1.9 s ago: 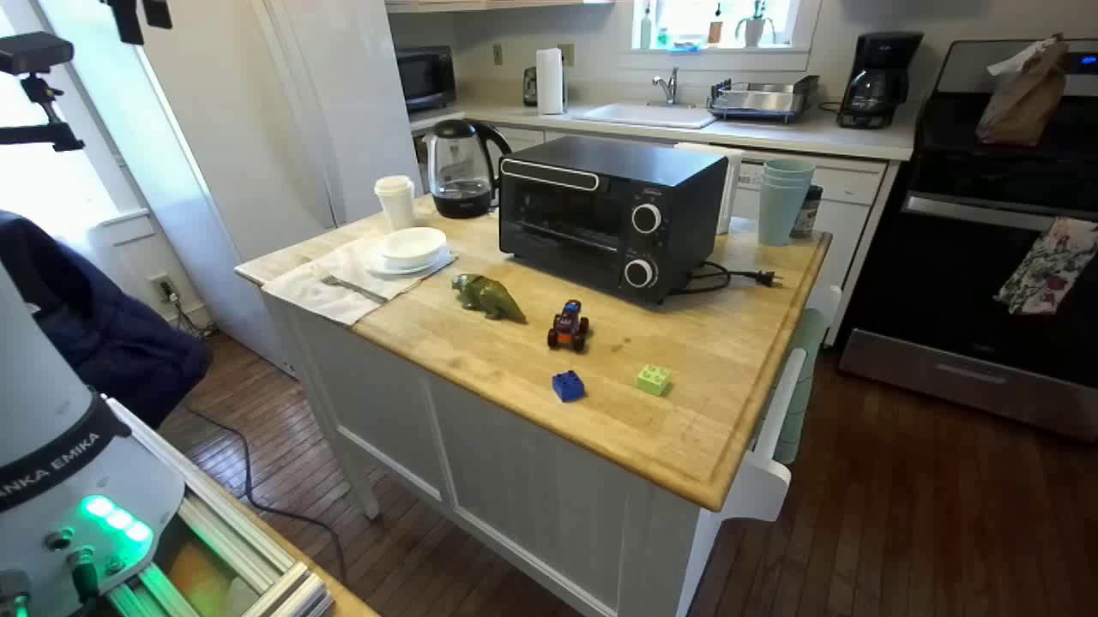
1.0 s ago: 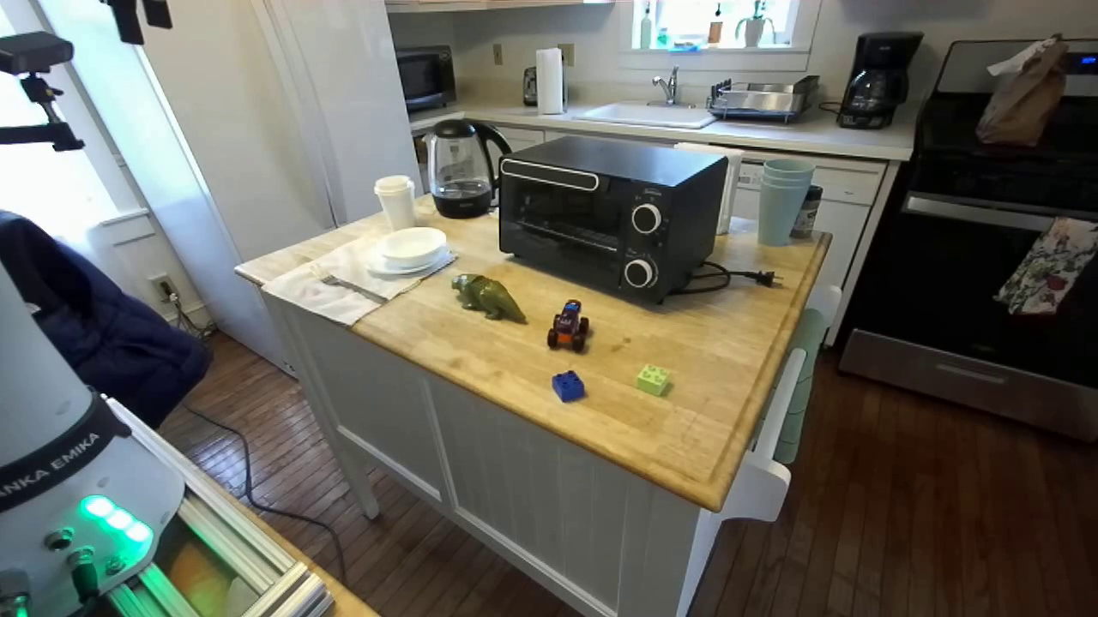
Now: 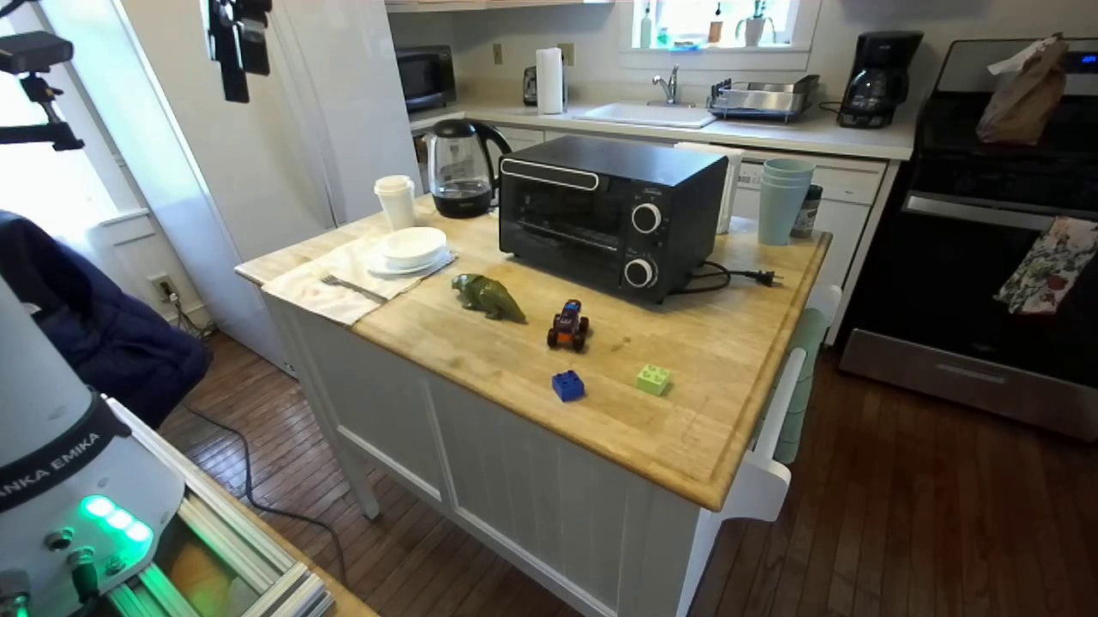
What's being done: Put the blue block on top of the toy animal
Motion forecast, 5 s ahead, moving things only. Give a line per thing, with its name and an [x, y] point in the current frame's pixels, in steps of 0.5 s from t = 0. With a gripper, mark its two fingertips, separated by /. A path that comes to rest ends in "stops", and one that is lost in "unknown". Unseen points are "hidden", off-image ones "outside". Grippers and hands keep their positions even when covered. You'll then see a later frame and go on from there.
gripper: [260, 71]/[244, 100] [279, 97]/[257, 119] [280, 97]/[257, 119] [280, 97]/[257, 119] [336, 108]/[318, 130] [427, 167]/[400, 160] [440, 180]/[413, 167] [459, 239]/[435, 216] [512, 302]/[482, 264] [521, 306]/[490, 268] [544, 338]/[511, 297]

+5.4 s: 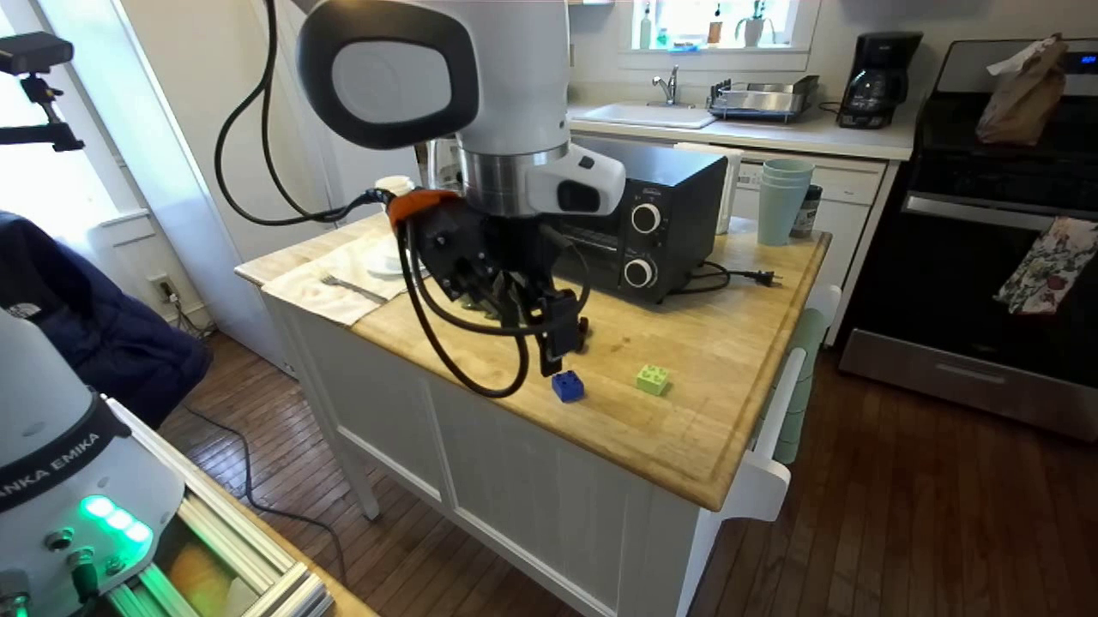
blue block: [568, 387] [568, 387] [568, 387] [568, 387] [568, 387] [568, 387] [568, 387] [551, 371] [534, 354] [520, 336] [509, 315]
gripper: [552, 370]/[513, 327] [567, 387]/[525, 344] [564, 387]/[526, 343] [574, 381]/[544, 334] [580, 399]/[555, 351] [576, 412]/[553, 366] [575, 406]/[554, 367] [570, 398]/[561, 381] [549, 378]/[543, 361] [515, 346]/[515, 330] [509, 337]/[510, 322]

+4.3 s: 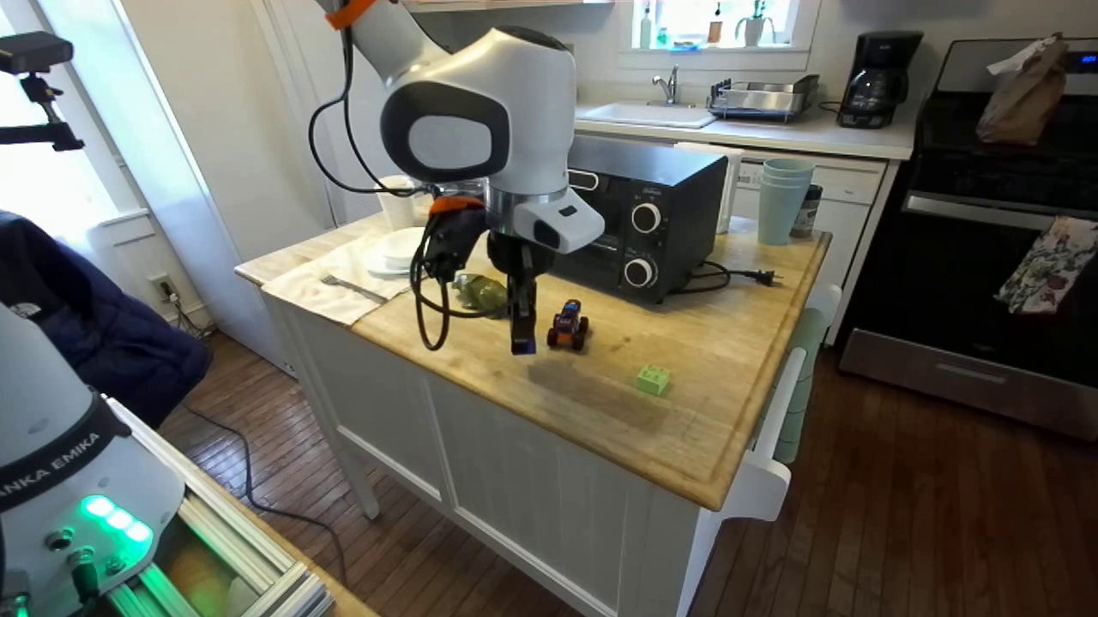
blue block: [523, 343] [512, 322] [502, 301] [498, 288] [490, 282] [479, 269] stops
gripper: [521, 351]/[520, 335] [514, 346]/[513, 330] [501, 306]/[506, 292] [497, 296]/[502, 283] [484, 289]/[492, 276] [470, 273]/[483, 262] stops

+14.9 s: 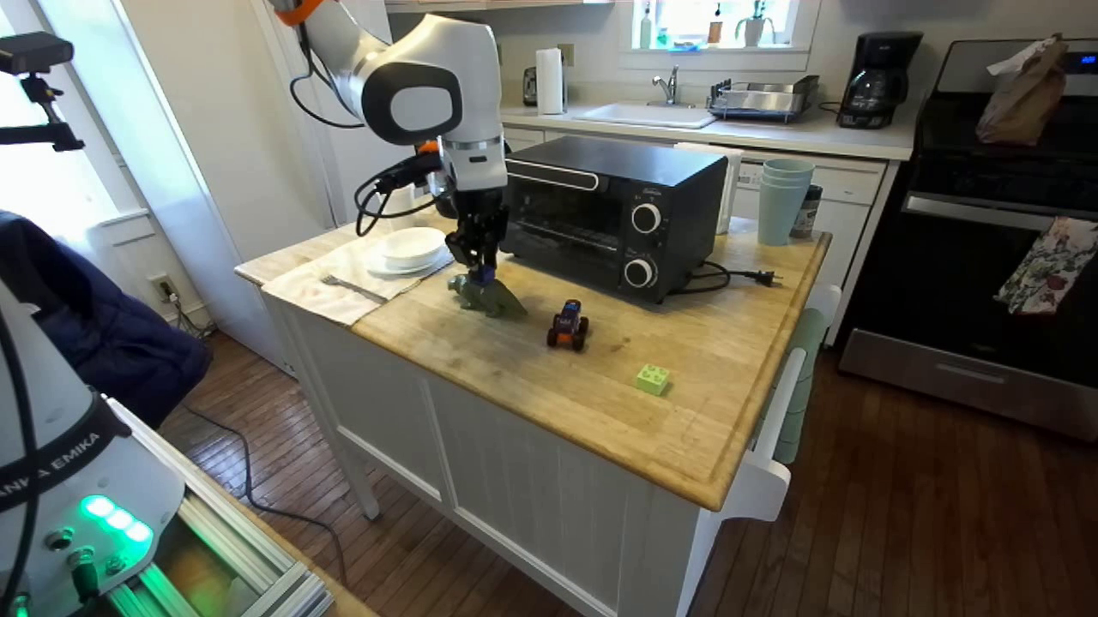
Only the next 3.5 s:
gripper: [479, 279]/[490, 269] [477, 281]/[489, 271] [476, 282]/[489, 271] [468, 285]/[496, 261] [466, 286]/[495, 261] [466, 277]/[486, 251] [464, 250]/[465, 228] [473, 229]/[453, 210]

